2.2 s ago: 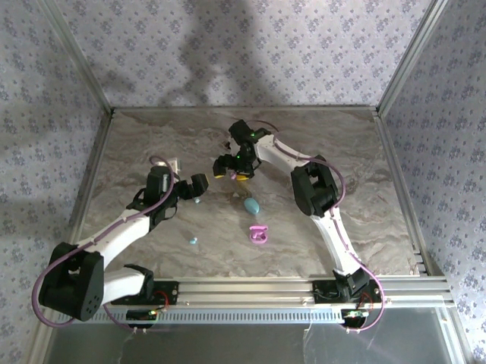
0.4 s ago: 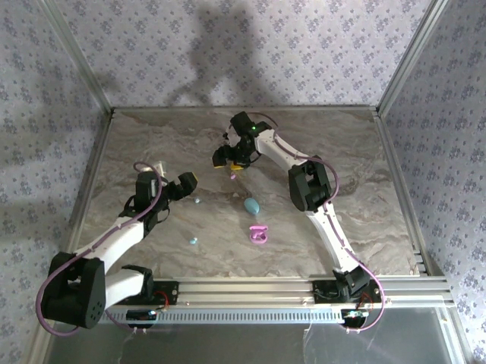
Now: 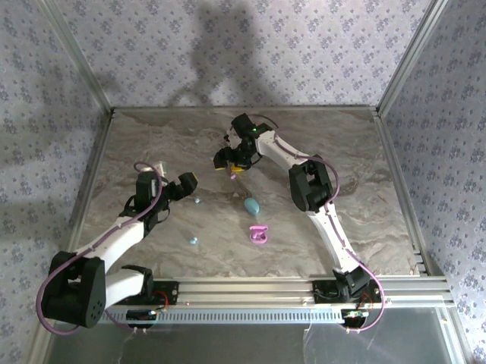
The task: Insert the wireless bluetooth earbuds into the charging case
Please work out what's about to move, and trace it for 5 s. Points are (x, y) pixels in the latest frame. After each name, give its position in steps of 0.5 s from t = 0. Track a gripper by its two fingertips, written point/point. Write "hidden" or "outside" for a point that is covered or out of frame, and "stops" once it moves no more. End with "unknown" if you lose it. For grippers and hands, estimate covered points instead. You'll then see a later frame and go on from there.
robot's left gripper: (173, 186)/(192, 177) (173, 186)/(192, 177) (173, 186)/(192, 177) (173, 186)/(192, 176) (171, 192)/(184, 177) (171, 191)/(185, 177) (171, 191)/(185, 177) (171, 191)/(185, 177) (171, 191)/(185, 177) (176, 192)/(191, 179) (192, 189)/(209, 181)
robot's right gripper: (217, 169)/(232, 170) (217, 175)/(232, 176) (220, 182)/(235, 182) (226, 175)/(241, 173) (225, 181)/(233, 178) (226, 180)/(233, 177) (226, 182)/(233, 179) (228, 184)/(235, 180) (230, 183)/(234, 181) (232, 180)/(236, 179) (247, 193)/(251, 192)

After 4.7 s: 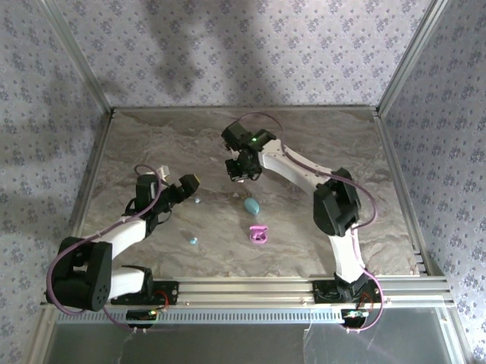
robot's left gripper: (181, 191)/(197, 180) (199, 187)/(217, 182) (212, 196)/(230, 194) (228, 218)/(246, 216) (227, 221)/(245, 218) (225, 220)/(243, 217) (223, 222)/(242, 219) (224, 223)/(242, 220) stops
robot's right gripper: (235, 177)/(239, 176) (257, 206)/(261, 205) (267, 221)/(271, 221) (261, 226)/(265, 226) (259, 234)/(262, 233) (256, 237)/(260, 236) (255, 231)/(260, 229) stops

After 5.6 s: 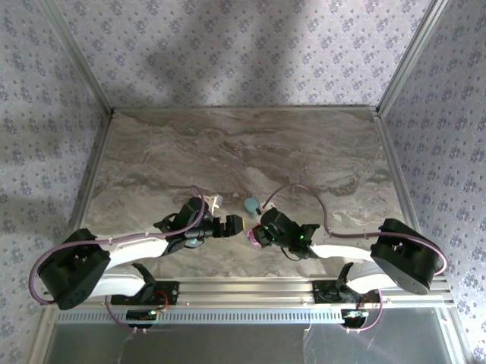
robot's left gripper: (224, 226)/(243, 224) (225, 226)/(243, 224) (225, 226)/(244, 224) (216, 219)/(236, 219) (213, 219)/(234, 218) (219, 229)/(237, 226) (223, 230)/(237, 227) (222, 230)/(232, 228) (222, 239)/(227, 237) (232, 245)/(236, 245) (239, 244)/(241, 244)
robot's right gripper: (256, 230)/(260, 228) (255, 231)/(262, 228) (259, 229)/(267, 226) (271, 224)/(279, 223) (279, 223)/(286, 225) (274, 227)/(278, 228) (264, 230)/(266, 230) (261, 238)/(264, 238) (260, 236)/(265, 236) (257, 220)/(264, 220) (253, 221)/(258, 221)

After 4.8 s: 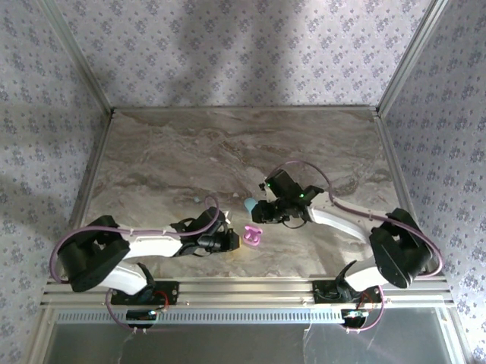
pink charging case: (252, 236) (252, 237) (251, 239) (251, 239) (251, 239) (251, 239) (251, 239) (251, 239) (251, 239) (255, 230) (267, 209)
robot's left gripper: (237, 244)/(240, 243) (240, 244)/(241, 244) (241, 243)/(242, 243) (236, 241)/(238, 240) (218, 237)/(229, 236) (198, 231)/(220, 228) (191, 235)/(212, 228) stops
robot's right gripper: (254, 218)/(260, 218) (251, 225)/(256, 224) (248, 229)/(253, 228) (252, 229)/(258, 228) (251, 227)/(269, 226) (246, 229)/(273, 229) (239, 230)/(266, 234) (241, 232)/(264, 238) (242, 237)/(261, 241) (249, 233)/(264, 237) (277, 195)/(291, 199)

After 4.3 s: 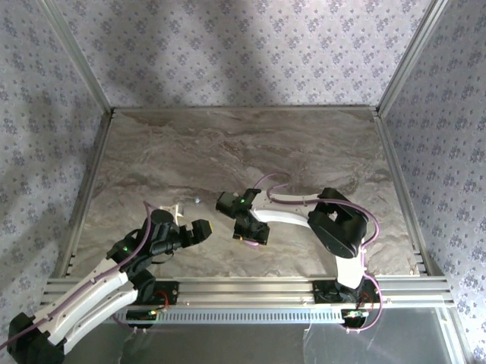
pink charging case: (251, 239) (262, 218) (274, 197) (283, 180) (284, 180) (284, 180) hidden hidden hidden hidden hidden
robot's left gripper: (191, 234)/(210, 227) (190, 235)/(210, 228) (190, 233)/(210, 224) (192, 227)/(212, 219) (189, 218)/(211, 212) (186, 218)/(207, 213) (195, 218)/(216, 212) (200, 219)/(219, 211) (205, 220)/(224, 212) stops
robot's right gripper: (244, 237)/(260, 241) (266, 210)/(281, 214) (279, 179)/(294, 182) (275, 180)/(292, 181) (274, 176)/(300, 178) (279, 187)/(307, 188) (261, 196)/(285, 191) (252, 211)/(268, 202) (245, 208)/(259, 199) stops

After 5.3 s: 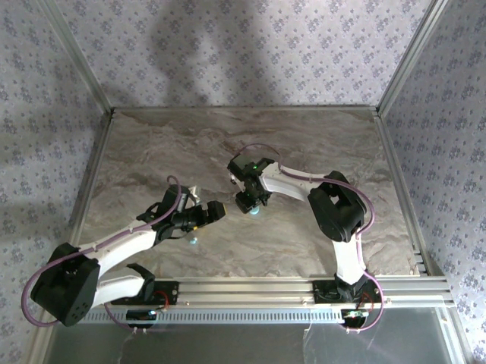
light blue charging case: (252, 206) (253, 206) (251, 206) (250, 207) (248, 208) (248, 209) (247, 211) (245, 213) (240, 214) stops
robot's left gripper: (205, 220)/(224, 211) (207, 219)/(225, 211) (221, 214)/(230, 209) (232, 214)/(240, 210) (233, 213)/(241, 208) (233, 214)/(240, 209) (231, 207)/(233, 206) (233, 207)/(233, 207) (232, 211)/(233, 210) (234, 214)/(234, 214) (238, 215)/(238, 215)
robot's right gripper: (246, 207)/(257, 200) (247, 207)/(257, 200) (246, 206)/(257, 202) (241, 205)/(251, 203) (242, 203)/(251, 204) (243, 202)/(253, 203) (245, 202)/(254, 204) (240, 205)/(248, 207) (234, 206)/(242, 210) (232, 207)/(242, 213) (234, 205)/(248, 213)

